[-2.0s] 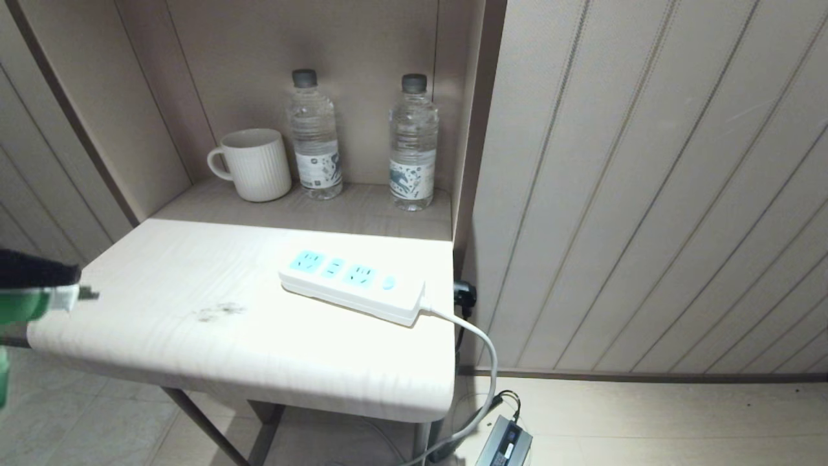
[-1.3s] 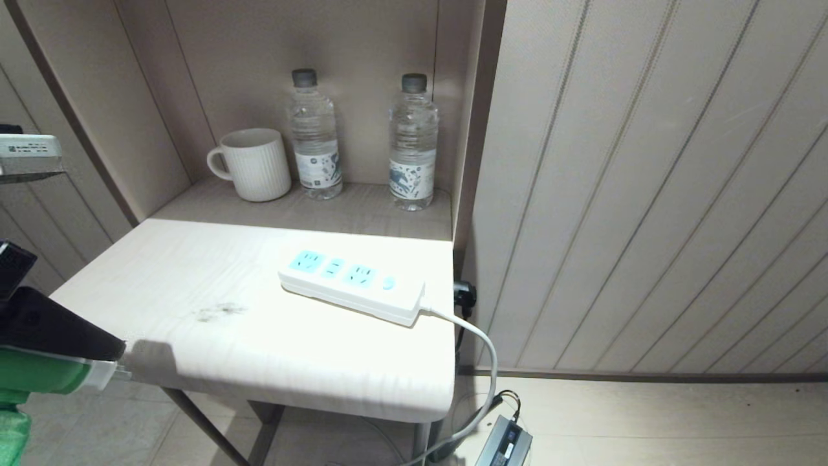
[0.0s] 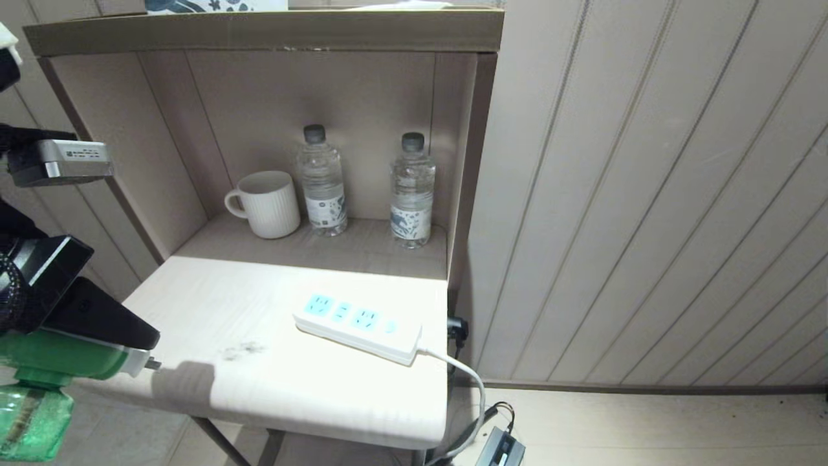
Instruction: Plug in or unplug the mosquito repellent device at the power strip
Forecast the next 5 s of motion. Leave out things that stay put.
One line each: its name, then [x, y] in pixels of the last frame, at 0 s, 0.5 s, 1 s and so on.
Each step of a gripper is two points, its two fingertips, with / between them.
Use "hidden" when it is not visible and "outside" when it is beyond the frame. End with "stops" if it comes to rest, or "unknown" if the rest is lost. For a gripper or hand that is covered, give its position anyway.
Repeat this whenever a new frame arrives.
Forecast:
green mosquito repellent device: [54, 384] [74, 383] [86, 381] [98, 372] [168, 333] [188, 311] [163, 312] [206, 321] [230, 363] [267, 388] [305, 396]
robot's left gripper: [100, 345]/[153, 347] [123, 344]/[174, 347] [134, 343]/[185, 346] [130, 347]/[181, 349] [230, 289]/[266, 295] [211, 266]/[246, 277] [207, 273]/[234, 298] [263, 294]/[268, 330] [278, 347]/[263, 394] [320, 385]/[298, 437] [368, 380]/[357, 425]

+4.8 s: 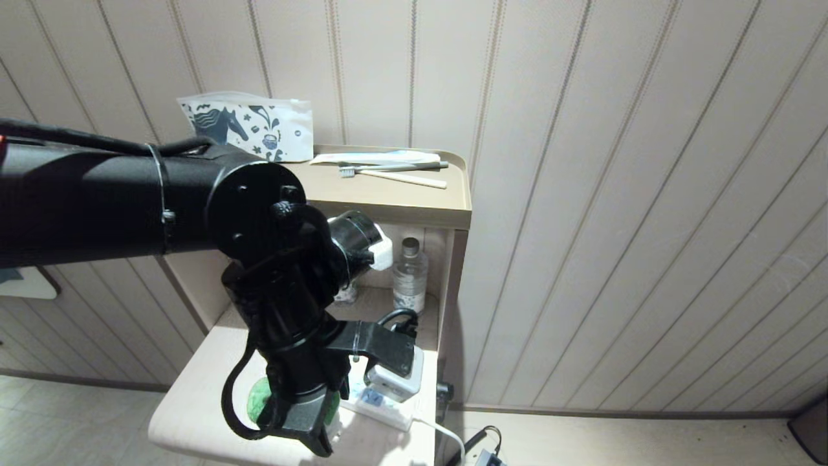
green mosquito repellent device: [290, 403] [329, 386] [333, 379] [322, 381] [313, 387] [319, 387] [330, 384] [339, 381] [327, 375] [331, 377] [330, 382]
robot's left gripper: [342, 400]/[324, 450] [383, 367]/[380, 408] [365, 376]/[361, 416] [358, 371]/[353, 409] [346, 373]/[345, 409] [324, 398]/[338, 431] [331, 393]/[359, 413] [338, 365]/[369, 373] [318, 362]/[349, 369] [320, 365]/[351, 370] [317, 372]/[349, 377]

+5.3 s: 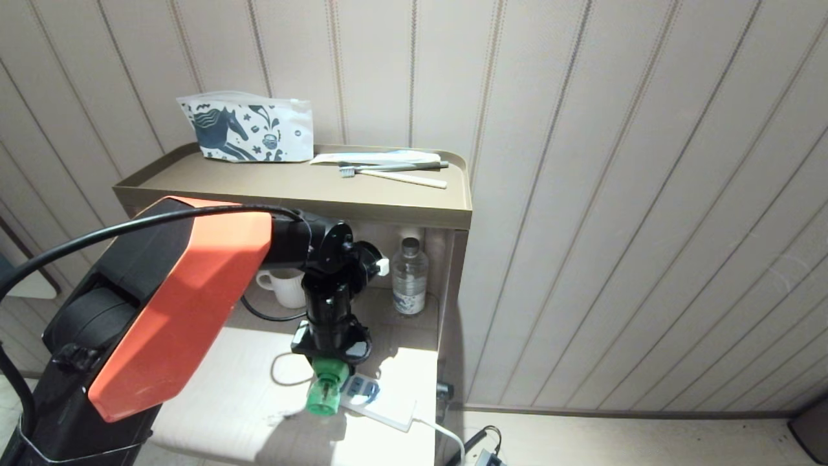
green mosquito repellent device: [327, 384] [331, 380] [335, 377] [340, 373] [334, 371] [321, 374] [310, 379] [307, 389] [303, 399] [302, 405] [313, 395]
robot's left gripper: [317, 371]/[349, 376] [319, 367]/[351, 371] [323, 365]/[354, 368] [330, 357]/[360, 360] [324, 359]/[355, 361] [301, 355]/[336, 357] [302, 347]/[339, 347] [300, 342]/[337, 342] [300, 347]/[336, 347] [296, 390]/[332, 393] [303, 392]/[338, 395]

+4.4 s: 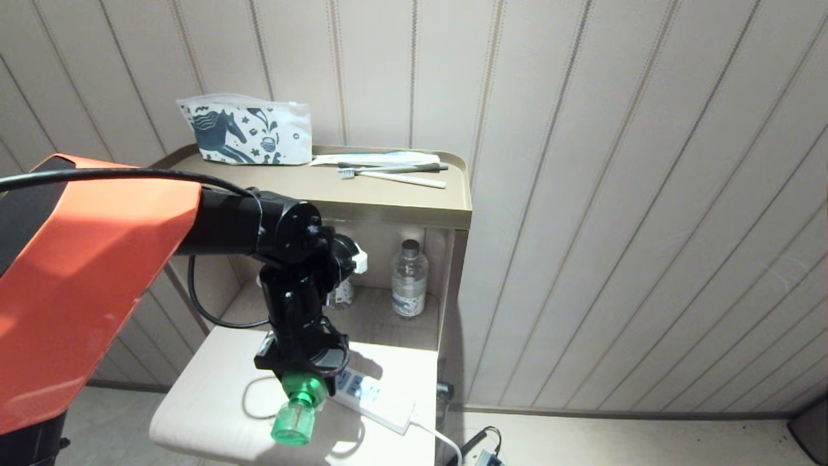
green mosquito repellent device: [300, 406] [311, 397] [322, 387] [328, 380] stops
robot's left gripper: [295, 382]/[332, 385] [300, 395]/[336, 398] [315, 367]/[348, 369] [321, 357]/[353, 359] [316, 357]/[347, 360] [317, 355]/[348, 358] stops

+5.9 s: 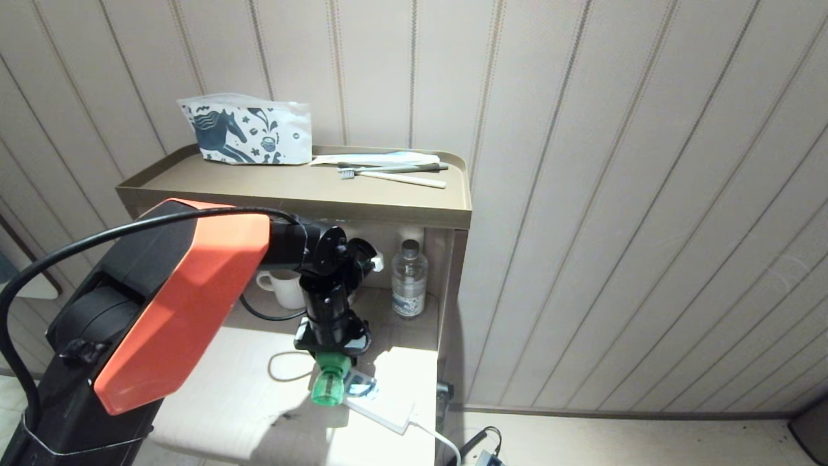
robot's left gripper: [326, 354]/[356, 356] [325, 358]/[355, 360] [326, 358]/[355, 361] [321, 363]/[351, 366] [317, 367]/[346, 370] [315, 367]/[344, 370] [304, 369]/[346, 375] [300, 364]/[352, 368] [309, 352]/[366, 354] [291, 375]/[353, 379] [240, 381]/[314, 386]

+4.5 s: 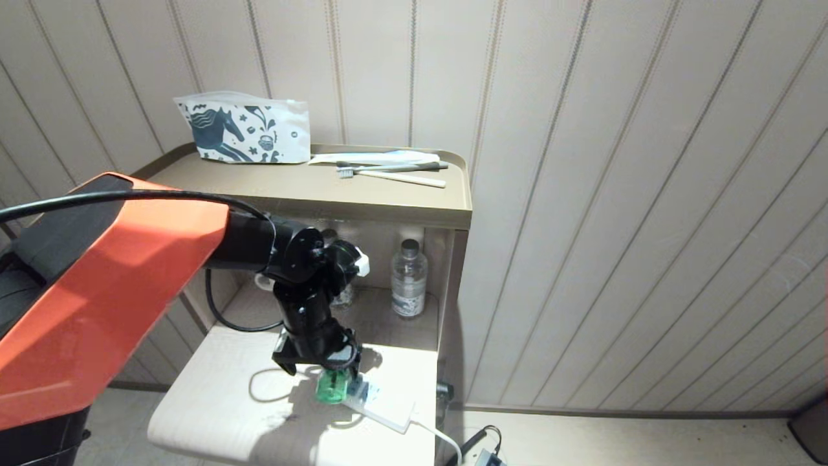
robot's left gripper: [293, 372]/[355, 376] [247, 382]/[320, 388] [112, 375]/[206, 380] outside/[90, 409] outside outside outside stops

